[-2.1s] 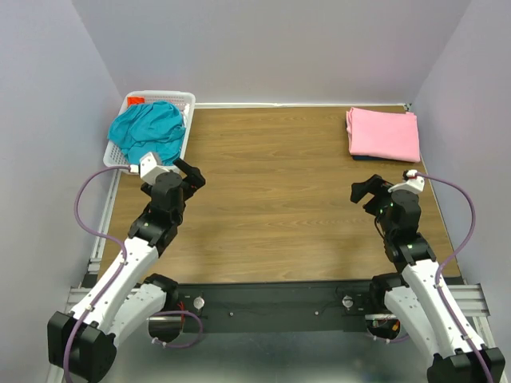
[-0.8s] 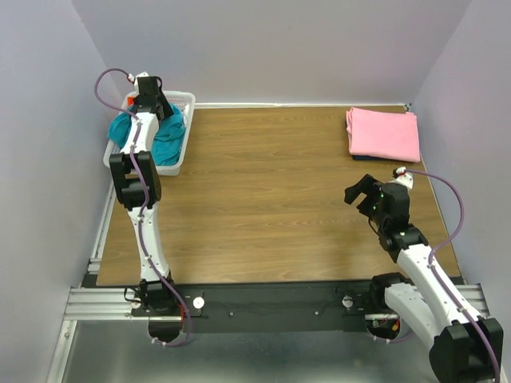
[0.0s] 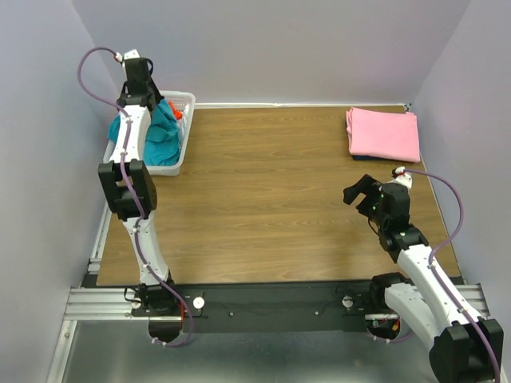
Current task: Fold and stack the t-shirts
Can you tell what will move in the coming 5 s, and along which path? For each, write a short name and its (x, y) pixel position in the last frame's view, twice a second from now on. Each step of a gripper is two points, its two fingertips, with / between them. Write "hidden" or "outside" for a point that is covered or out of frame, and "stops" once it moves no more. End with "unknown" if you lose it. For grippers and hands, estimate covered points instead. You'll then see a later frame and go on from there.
teal t-shirt: (149, 130) (160, 105) (258, 120) (252, 203) (252, 203) (252, 203) (254, 200) (257, 191) (252, 169) (262, 167) (270, 179)
robot's left gripper: (152, 98)/(152, 98) (152, 49)/(152, 49) (214, 54)/(214, 54) (219, 148)/(245, 144) (199, 218)/(223, 209) (203, 238)/(225, 227) (219, 231)/(219, 231) (215, 177)/(215, 177) (180, 124)/(180, 124) (142, 112)/(142, 112) (198, 109)/(200, 108)
robot's right gripper: (346, 189)/(368, 200) (346, 188)/(367, 198) (346, 186)/(367, 195) (338, 190)/(360, 199) (308, 208)/(330, 210) (296, 226)/(315, 226) (300, 226)/(304, 226) (313, 188)/(313, 188) (355, 131)/(355, 131) (387, 132)/(387, 132) (353, 155)/(367, 161)

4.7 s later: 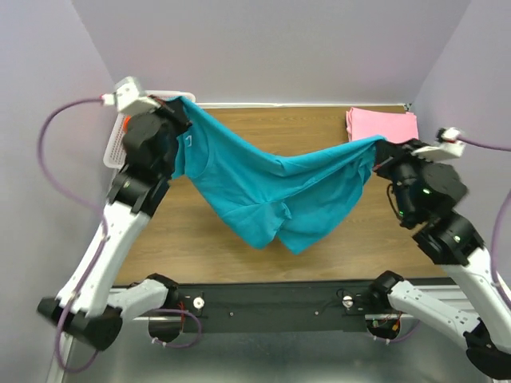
robot's left gripper: (177, 99)/(177, 99) (204, 127)/(226, 119) (220, 173)/(244, 169) (236, 216)/(258, 212) (245, 216)/(256, 214) (249, 212)/(249, 212) (245, 209)/(245, 209) (238, 216)/(243, 215) (240, 208)/(240, 208) (227, 179)/(227, 179) (224, 177)/(224, 177)
robot's right gripper: (379, 139)/(379, 139) (345, 171)/(370, 181) (347, 171)/(370, 183) (346, 174)/(370, 187) (346, 175)/(370, 188) (347, 176)/(370, 189) (347, 180)/(370, 192) (347, 180)/(370, 192) (349, 184)/(373, 196) (356, 193)/(377, 207) (348, 196)/(366, 209)

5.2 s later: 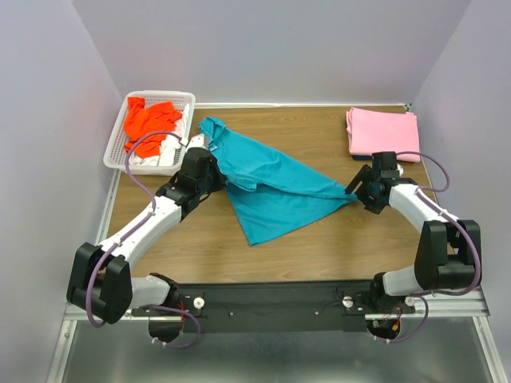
teal t-shirt: (268, 184) (268, 184) (268, 184) (271, 180) (269, 142) (272, 152) (276, 134) (269, 85) (269, 138) (269, 168) (270, 173)
robot's left gripper: (224, 177)/(224, 177) (223, 179)/(223, 179) (223, 179)/(223, 179) (215, 157)/(215, 157) (168, 90)/(168, 90) (123, 68)/(123, 68) (187, 14)/(187, 14) (170, 14)/(170, 14) (207, 188)/(207, 188) (216, 213)/(216, 213) (211, 220)/(211, 220)
robot's right gripper: (347, 193)/(365, 206) (347, 190)/(358, 202) (350, 195)/(353, 198) (359, 171)/(359, 171) (403, 103)/(403, 103) (432, 79)/(432, 79) (379, 76)/(379, 76) (378, 59)/(378, 59) (347, 171)/(347, 171) (343, 215)/(343, 215) (350, 220)/(350, 221)

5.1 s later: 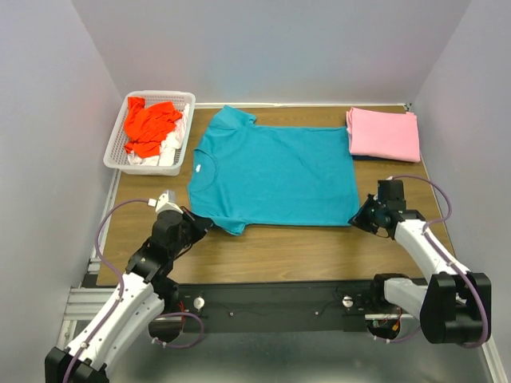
teal t-shirt: (271, 173) (271, 168) (271, 164) (271, 163) (271, 161) (272, 162) (273, 171) (274, 200) (272, 206) stops
robot's left gripper: (211, 219)/(211, 219) (215, 193)/(215, 193) (216, 172)/(216, 172) (218, 165)/(218, 165) (205, 155)/(228, 148) (222, 172)/(244, 167) (220, 193)/(241, 187) (220, 227)/(242, 218) (216, 205)/(239, 196) (210, 172)/(233, 164) (208, 132)/(230, 125)
robot's right gripper: (350, 221)/(350, 221) (350, 203)/(350, 203) (347, 190)/(348, 190) (346, 181)/(346, 182) (339, 160)/(359, 172) (316, 177)/(338, 184) (313, 191)/(335, 197) (318, 220)/(340, 227) (320, 208)/(343, 216) (329, 203)/(352, 212) (335, 179)/(360, 189)

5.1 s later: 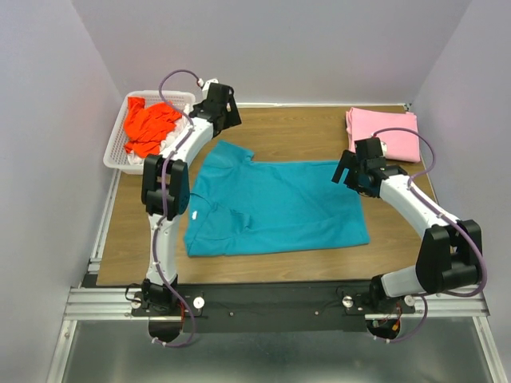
teal t-shirt: (272, 206) (272, 206) (272, 206) (272, 206) (272, 206) (272, 207) (272, 207) (273, 208) (275, 215) (276, 222) (275, 224)
robot's left gripper: (210, 128)/(232, 121) (213, 141)/(226, 138) (218, 144)/(222, 143) (219, 146)/(219, 146) (218, 142)/(218, 142) (217, 149)/(217, 149) (215, 148)/(215, 148) (212, 159)/(212, 159) (211, 182)/(211, 182) (207, 201)/(207, 201) (207, 225)/(207, 225)
robot's right gripper: (336, 180)/(360, 189) (337, 181)/(361, 190) (338, 181)/(362, 190) (338, 169)/(361, 180) (338, 157)/(358, 167) (342, 159)/(358, 166) (349, 163)/(350, 163) (348, 165)/(348, 165) (356, 173)/(356, 173) (357, 180)/(357, 180) (355, 195)/(356, 195)

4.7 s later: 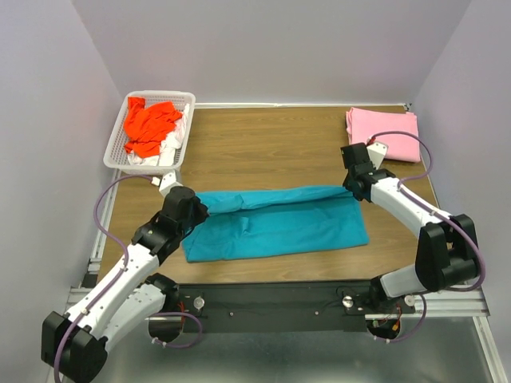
teal t-shirt: (275, 223) (275, 224) (275, 224) (275, 224) (273, 223) (273, 223) (273, 223) (281, 207) (275, 208) stops
robot's left gripper: (205, 207)/(205, 207) (202, 236)/(216, 225) (203, 217)/(223, 204) (200, 207)/(220, 195) (201, 205)/(221, 194) (197, 202)/(217, 191) (219, 214)/(240, 205) (244, 173)/(264, 166) (263, 155)/(283, 150) (253, 120)/(277, 116) (208, 170)/(231, 162)
robot's right gripper: (356, 185)/(356, 185) (355, 202)/(361, 205) (314, 189)/(337, 193) (238, 215)/(248, 203) (233, 247)/(237, 231) (258, 212)/(276, 201) (303, 196)/(325, 202) (303, 212)/(324, 217) (277, 262)/(295, 254) (279, 196)/(302, 195) (256, 167)/(278, 162)

